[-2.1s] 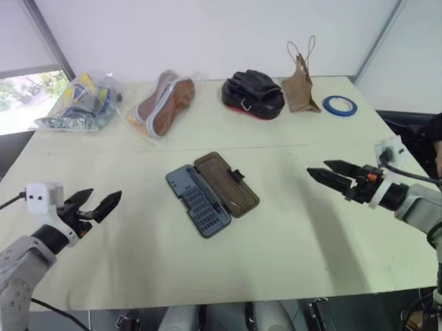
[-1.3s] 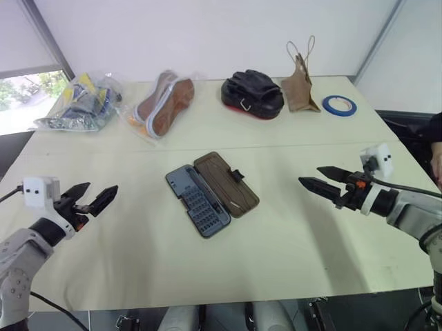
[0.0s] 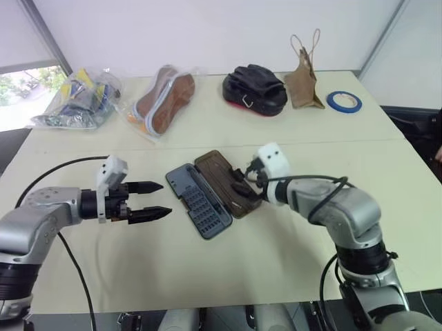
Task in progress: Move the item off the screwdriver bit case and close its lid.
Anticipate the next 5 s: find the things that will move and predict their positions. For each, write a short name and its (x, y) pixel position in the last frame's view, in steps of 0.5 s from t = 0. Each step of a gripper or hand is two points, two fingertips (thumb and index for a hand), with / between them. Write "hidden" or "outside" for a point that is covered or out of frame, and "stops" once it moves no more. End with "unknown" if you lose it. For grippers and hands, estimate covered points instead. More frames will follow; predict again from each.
screwdriver bit case with translucent brown lid: (212, 194) (212, 194) (223, 200) (223, 211) (211, 220) (205, 219) (205, 219) (208, 221) stops
left gripper: (164, 187)/(172, 210) (164, 192)/(174, 215) (165, 190)/(175, 213) (165, 192)/(175, 215) (166, 194)/(176, 218) (166, 195)/(177, 219) (167, 195)/(178, 219) (169, 194)/(179, 218) (175, 208)/(179, 222) (179, 230)/(178, 234) (182, 237)/(180, 240)
right gripper: (232, 172)/(231, 185) (235, 185)/(238, 197) (248, 184)/(249, 188) (248, 183)/(250, 187) (236, 186)/(237, 189) (228, 184)/(230, 187) (234, 166)/(231, 178) (246, 137)/(235, 166) (251, 147)/(238, 177) (247, 169)/(238, 197) (240, 184)/(236, 197)
human hand: outside (433, 163)/(440, 170) outside (435, 176)/(440, 179) (432, 138)/(439, 144) outside outside (434, 162)/(430, 171) outside outside (428, 165)/(437, 172)

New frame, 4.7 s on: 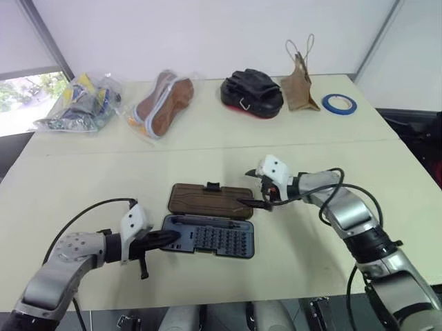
screwdriver bit case with translucent brown lid: (209, 221) (209, 221) (207, 219) (205, 218) (205, 218) (205, 218) (204, 218) (203, 217) (204, 213) (206, 211) (205, 210)
left gripper: (181, 234)/(179, 237) (183, 239)/(181, 242) (187, 239)/(185, 241) (194, 237)/(192, 239) (186, 236)/(184, 239) (178, 236)/(176, 239) (179, 236)/(177, 239) (183, 237)/(181, 240) (178, 217)/(176, 220) (166, 184)/(165, 186) (176, 179)/(174, 181)
right gripper: (244, 174)/(236, 200) (237, 190)/(236, 194) (235, 183)/(234, 186) (235, 177)/(235, 180) (237, 173)/(236, 184) (239, 170)/(237, 189) (230, 181)/(229, 191) (225, 181)/(226, 185) (226, 177)/(226, 180) (229, 174)/(229, 177) (229, 167)/(228, 183)
human hand: outside (428, 165)/(437, 172) (430, 169)/(438, 176) (432, 172)/(439, 179) outside outside (428, 170)/(438, 176) (426, 166)/(436, 170) (415, 150)/(421, 152) (401, 129)/(397, 128) (422, 157)/(428, 168)

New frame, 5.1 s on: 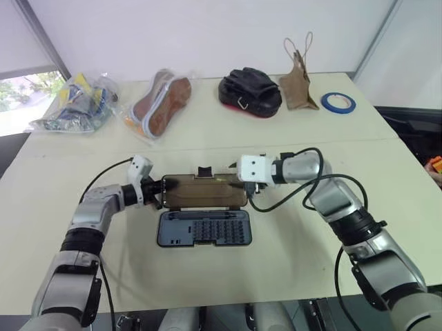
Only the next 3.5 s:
screwdriver bit case with translucent brown lid: (205, 210) (206, 213) (206, 223) (206, 226) (206, 226) (208, 225) (210, 224) (213, 223)
left gripper: (179, 181)/(178, 183) (184, 175)/(182, 177) (183, 158)/(182, 160) (205, 176)/(204, 178) (215, 190)/(213, 192) (219, 194)/(217, 196) (223, 197)/(221, 199) (232, 193)/(230, 195)
right gripper: (229, 166)/(228, 184) (243, 80)/(230, 112) (231, 153)/(222, 184) (210, 225)/(209, 235) (199, 243)/(200, 246) (198, 241)/(199, 245) (199, 238)/(200, 241) (202, 233)/(203, 237)

